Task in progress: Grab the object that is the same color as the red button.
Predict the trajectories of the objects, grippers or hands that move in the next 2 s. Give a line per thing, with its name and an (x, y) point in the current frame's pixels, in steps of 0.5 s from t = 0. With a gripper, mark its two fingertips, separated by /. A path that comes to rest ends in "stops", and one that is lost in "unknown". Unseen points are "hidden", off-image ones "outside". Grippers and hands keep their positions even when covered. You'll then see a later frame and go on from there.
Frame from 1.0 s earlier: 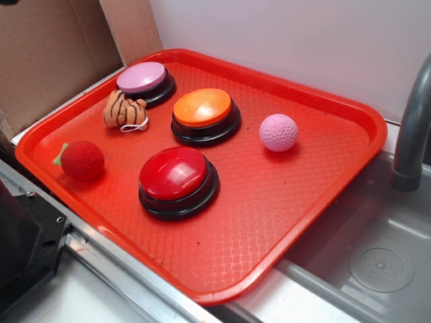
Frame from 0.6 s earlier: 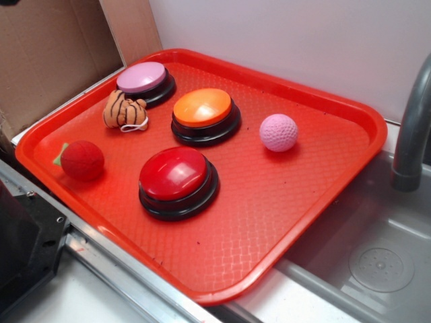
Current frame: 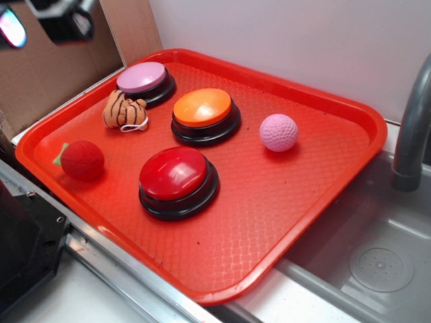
robot's right gripper: (27, 43)/(82, 38) (54, 107)/(109, 102) (59, 136)/(111, 133) (62, 158)/(113, 156) (72, 160)/(110, 160)

